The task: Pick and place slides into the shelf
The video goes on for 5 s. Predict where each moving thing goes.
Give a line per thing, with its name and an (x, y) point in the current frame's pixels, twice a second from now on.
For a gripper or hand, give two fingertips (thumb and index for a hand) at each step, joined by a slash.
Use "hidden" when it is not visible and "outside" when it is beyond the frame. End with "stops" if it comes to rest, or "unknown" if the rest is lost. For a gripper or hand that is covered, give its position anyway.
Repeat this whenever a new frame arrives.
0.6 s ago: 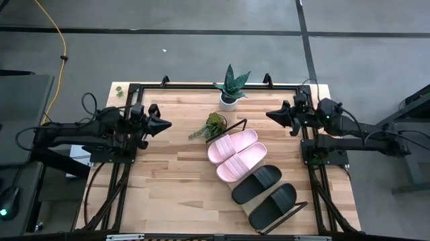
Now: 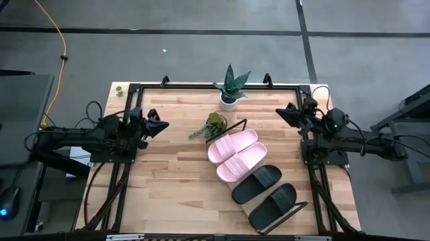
robot's left gripper: (169, 124)/(169, 124) (168, 130)/(168, 130) (172, 149)/(172, 149) (170, 153)/(170, 153) stops
robot's right gripper: (275, 111)/(275, 111) (274, 117)/(274, 117) (273, 123)/(273, 123) (273, 125)/(273, 125) (275, 125)/(275, 125) (279, 128)/(279, 128) (283, 135)/(283, 135) (278, 144)/(278, 144) (277, 147)/(277, 147) (274, 138)/(274, 138) (270, 138)/(270, 138)

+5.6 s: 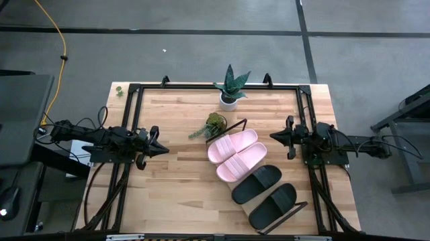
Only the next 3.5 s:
human hand: outside outside outside outside (0, 207)/(10, 198) (0, 202)/(5, 192) stops

